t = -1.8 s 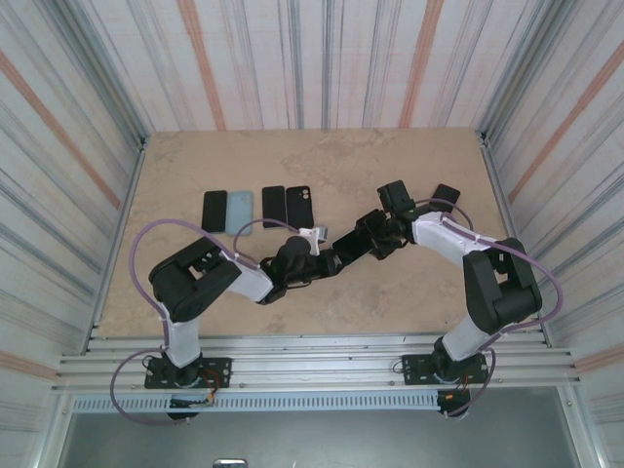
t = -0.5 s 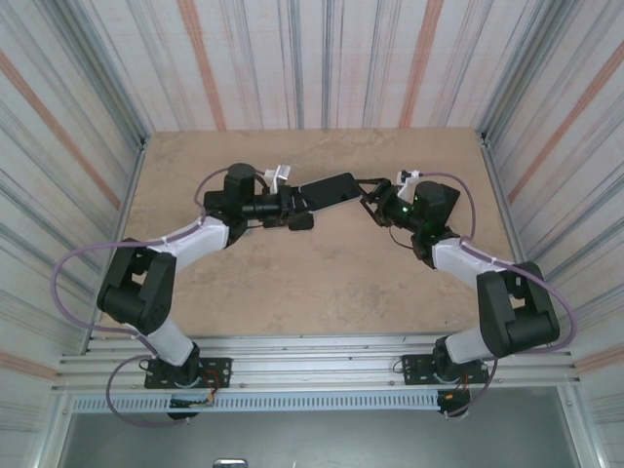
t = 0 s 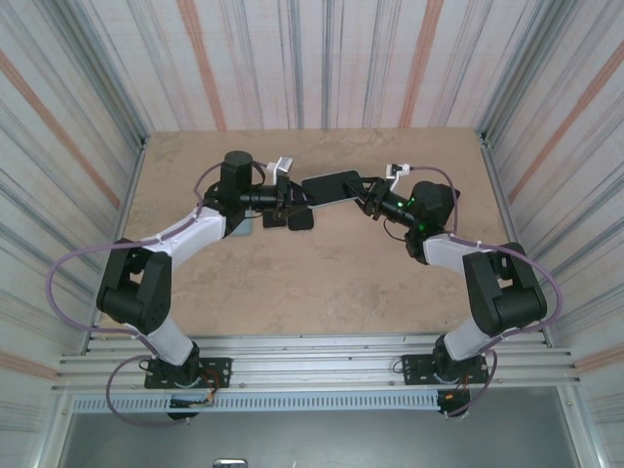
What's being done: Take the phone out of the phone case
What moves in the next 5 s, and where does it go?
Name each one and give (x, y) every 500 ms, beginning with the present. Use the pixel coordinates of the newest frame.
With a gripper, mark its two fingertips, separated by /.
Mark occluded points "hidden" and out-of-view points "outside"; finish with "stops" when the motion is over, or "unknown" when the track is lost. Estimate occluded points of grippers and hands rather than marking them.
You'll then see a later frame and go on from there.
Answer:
black phone with purple edge: (331, 188) (331, 181) (335, 175) (333, 172) (332, 172) (329, 171) (327, 169) (326, 166) (327, 165) stops
light blue phone case: (331, 188) (331, 181) (335, 175) (333, 172) (332, 172) (329, 171) (327, 169) (326, 166) (327, 165) stops
robot's left gripper: (318, 200)/(319, 199) (316, 196)/(317, 191) (317, 186)/(321, 175) (322, 183)/(324, 175) (324, 178)/(324, 173) (323, 170)/(323, 168) (317, 168)/(317, 166) (318, 165)/(318, 163) stops
robot's right gripper: (346, 181)/(347, 188) (346, 177)/(346, 179) (351, 172)/(351, 174) (347, 173)/(348, 175) (348, 177)/(349, 179) (352, 179)/(354, 187) (359, 187)/(361, 195) (353, 189)/(354, 194) (353, 183)/(354, 188) (351, 183)/(351, 185) (351, 179)/(351, 181)

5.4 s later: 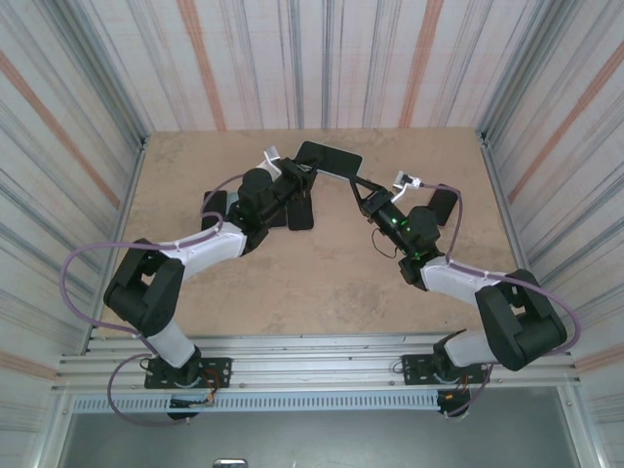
black phone with purple edge: (328, 160) (330, 159) (330, 158) (330, 147) (324, 140) (317, 141) (318, 141) (318, 140) (319, 139) (324, 137) (326, 142)
light blue phone case: (328, 160) (330, 159) (330, 158) (330, 147) (324, 140) (317, 141) (318, 141) (318, 140) (319, 140) (324, 138) (326, 142)
robot's left gripper: (320, 159)/(320, 157) (322, 158)/(321, 156) (322, 157)/(322, 155) (324, 143)/(323, 140) (310, 140)/(309, 137) (308, 139)/(308, 137) (308, 140)/(308, 138) (309, 140)/(310, 138) (311, 136)/(311, 134) (317, 135)/(317, 133) (317, 135)/(318, 134)
robot's right gripper: (351, 179)/(352, 180) (353, 178)/(353, 179) (353, 178)/(354, 179) (357, 189)/(358, 190) (351, 181)/(356, 182) (343, 168)/(343, 170) (338, 170)/(338, 171) (337, 170)/(337, 171) (336, 169)/(337, 169) (342, 172)/(343, 172) (355, 183)/(359, 178)

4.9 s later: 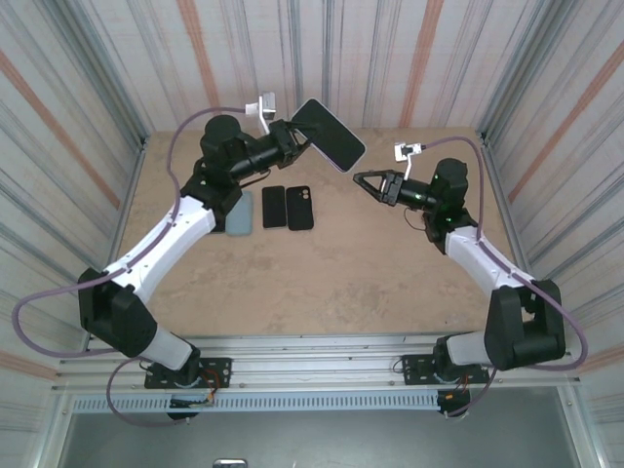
black phone with purple edge: (328, 135) (322, 164) (315, 188) (312, 195) (311, 196) (311, 195) (312, 193) (316, 191) (322, 183) (333, 162) (335, 153)
light blue phone case: (328, 135) (322, 163) (315, 187) (312, 194) (311, 195) (311, 194) (312, 193) (316, 191) (322, 183) (333, 162) (335, 153)
robot's left gripper: (319, 129)/(320, 128) (318, 155)/(319, 156) (312, 182)/(313, 184) (311, 188)/(311, 191) (311, 189)/(311, 192) (311, 190)/(311, 192) (313, 187)/(313, 189) (316, 189)/(316, 192) (319, 173)/(319, 174) (331, 148)/(332, 148) (335, 133)/(336, 132)
robot's right gripper: (354, 178)/(358, 176) (353, 202)/(357, 189) (336, 226)/(337, 215) (331, 226)/(331, 220) (330, 226)/(330, 222) (326, 227)/(326, 223) (326, 211)/(327, 208) (327, 211)/(328, 201) (332, 201)/(336, 188) (342, 187)/(346, 181) (351, 166)/(351, 167)

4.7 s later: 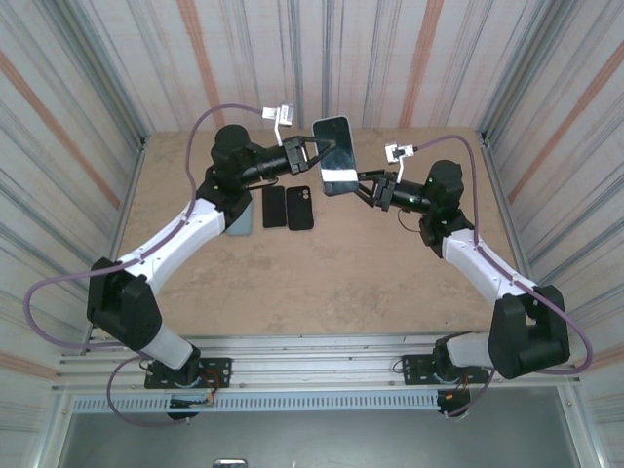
black phone with purple edge: (335, 156) (335, 151) (335, 147) (337, 147) (339, 147) (342, 143) (345, 138) (345, 140) stops
light blue phone case: (335, 156) (335, 151) (335, 147) (337, 147) (339, 147) (342, 143) (345, 140) (346, 142) stops
robot's left gripper: (333, 143)/(334, 143) (332, 132)/(333, 130) (326, 136)/(327, 134) (322, 145)/(325, 138) (319, 156)/(327, 139) (336, 185)/(343, 168) (346, 173)/(351, 158) (349, 173)/(352, 159) (346, 168)/(348, 155) (347, 163)/(349, 151) (344, 157)/(345, 148)
robot's right gripper: (344, 182)/(348, 178) (351, 163)/(351, 165) (352, 160)/(352, 161) (353, 158)/(352, 159) (356, 157)/(355, 158) (365, 149)/(365, 150) (359, 151)/(359, 152) (356, 152)/(357, 153) stops

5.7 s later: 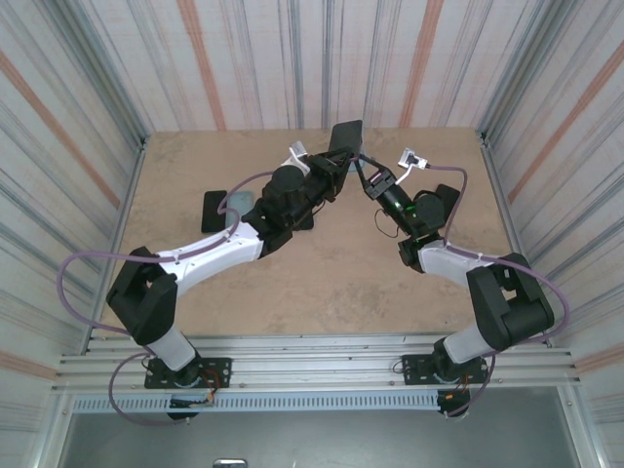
black phone with purple edge: (345, 144) (348, 136) (357, 133) (364, 144) (350, 175) (343, 204) stops
light blue phone case: (346, 147) (347, 141) (346, 143) (352, 156) (376, 176) (378, 190) (375, 196) (372, 199) (372, 206) stops
robot's left gripper: (348, 155)/(348, 149) (351, 152)/(351, 150) (364, 148)/(364, 146) (369, 153)/(369, 151) (355, 190)/(356, 188) (348, 215)/(349, 213) (345, 213)/(345, 211) (346, 213)/(349, 207) (340, 224)/(348, 207) (330, 225)/(340, 207) (328, 221)/(339, 202)
robot's right gripper: (355, 156)/(355, 156) (356, 155)/(356, 155) (361, 157)/(362, 157) (365, 172)/(366, 172) (385, 189)/(386, 191) (386, 200)/(387, 202) (384, 206)/(385, 207) (382, 209)/(383, 210) (381, 215)/(382, 216) (377, 213)/(378, 215) (372, 210)/(378, 218)

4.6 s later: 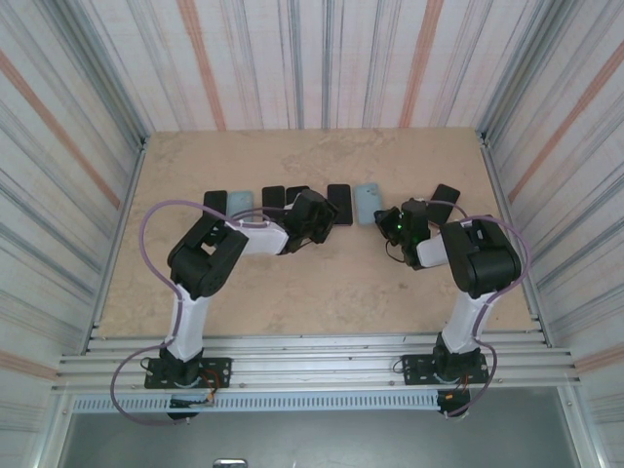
black phone in pink case: (442, 205) (442, 205) (442, 205) (442, 205) (442, 205) (442, 205) (433, 204) (418, 203) (403, 202) (391, 202) (383, 203)
robot's left gripper: (330, 225)/(339, 207) (328, 219)/(339, 200) (324, 211)/(340, 189) (332, 207)/(350, 185) (341, 204)/(358, 184) (343, 207)/(360, 186) (341, 205)/(357, 184) (342, 204)/(357, 185) (345, 200)/(360, 183) (352, 187)/(365, 177) (363, 188)/(368, 184)
robot's right gripper: (376, 212)/(378, 215) (371, 209)/(379, 218) (375, 210)/(392, 221) (422, 190)/(451, 204) (426, 201)/(456, 212) (429, 200)/(456, 211) (429, 202)/(451, 209) (427, 208)/(450, 214) (400, 202)/(424, 205) (371, 206)/(393, 203) (363, 206)/(384, 202)

